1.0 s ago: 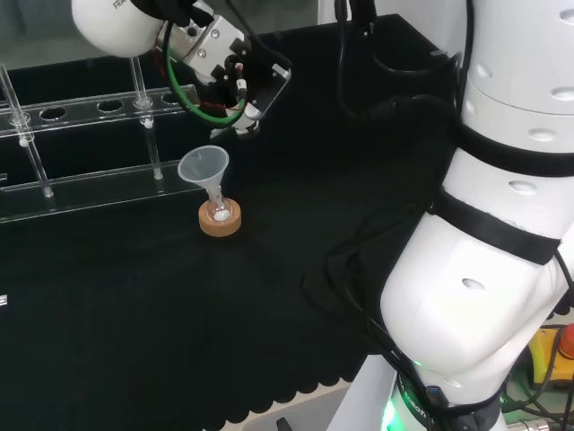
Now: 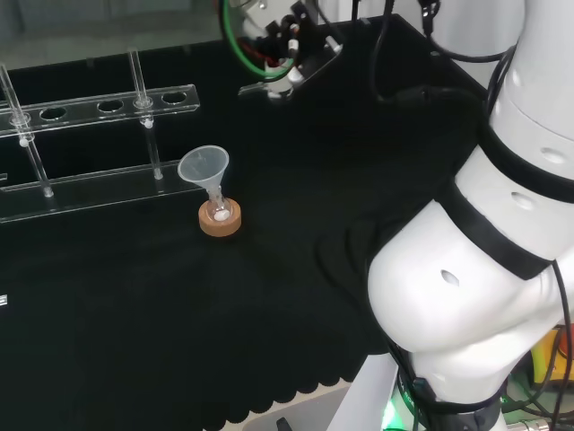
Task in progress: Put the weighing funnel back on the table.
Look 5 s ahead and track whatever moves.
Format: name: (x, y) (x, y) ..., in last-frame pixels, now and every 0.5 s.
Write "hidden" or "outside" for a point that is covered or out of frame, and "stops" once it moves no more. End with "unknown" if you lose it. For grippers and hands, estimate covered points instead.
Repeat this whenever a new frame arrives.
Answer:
clear glass weighing funnel: (269, 90) (317, 89) (300, 114) (305, 147) (312, 159) (317, 162) (318, 175) (324, 177) (315, 179) (309, 181) (309, 181)
robot's hand: (285, 81) (334, 83) (315, 107) (316, 143) (323, 155) (329, 159) (328, 173) (333, 176) (324, 177) (313, 179) (305, 161)

